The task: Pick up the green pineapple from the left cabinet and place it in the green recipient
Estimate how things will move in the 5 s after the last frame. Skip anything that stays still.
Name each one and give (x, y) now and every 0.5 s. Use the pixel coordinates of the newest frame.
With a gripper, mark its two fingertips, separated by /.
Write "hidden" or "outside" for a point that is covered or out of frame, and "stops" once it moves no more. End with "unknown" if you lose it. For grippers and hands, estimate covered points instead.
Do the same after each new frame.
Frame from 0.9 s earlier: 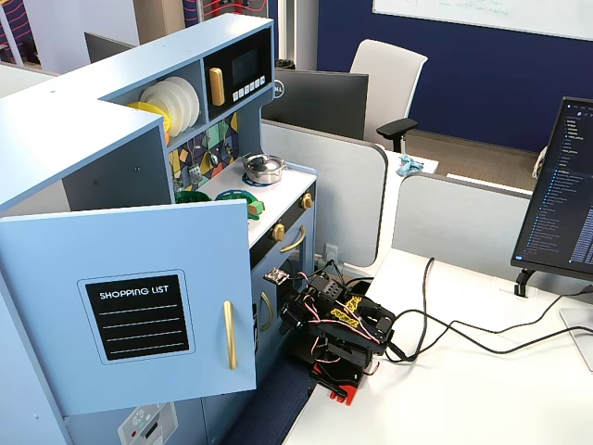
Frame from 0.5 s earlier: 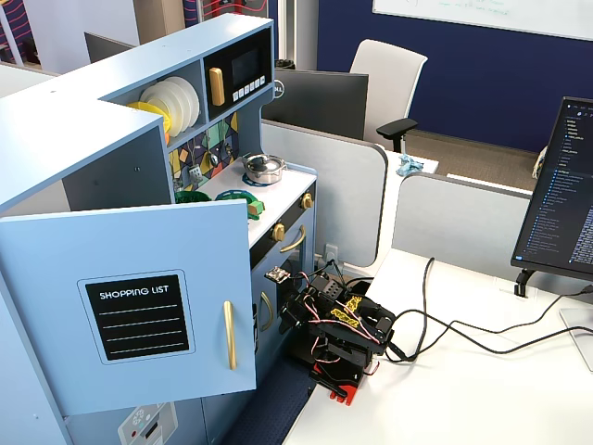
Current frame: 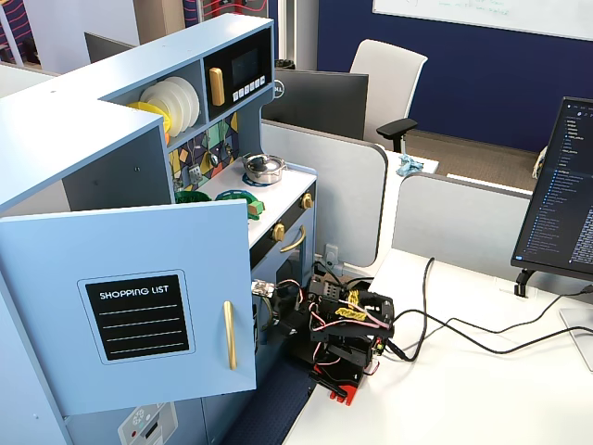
black robot gripper: (261, 343)/(264, 345) (227, 326)/(230, 333) (201, 313)/(207, 330) (185, 304)/(191, 329) (175, 303)/(179, 324) (174, 303)/(176, 318) (200, 290)/(201, 305) (211, 267)/(210, 280) (200, 226)/(196, 238) (190, 185)/(183, 196) (185, 187)/(178, 196)

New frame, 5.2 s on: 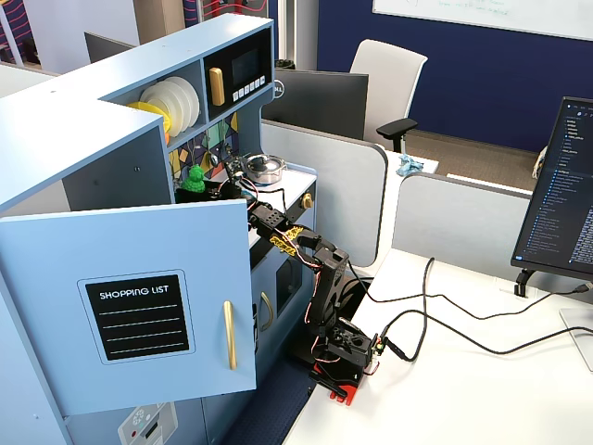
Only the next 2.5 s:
black robot gripper: (183, 187)/(176, 197) (208, 227)/(205, 235) (233, 267)/(234, 273) (253, 308)/(255, 311) (267, 333)/(269, 335) (276, 338)/(278, 340)

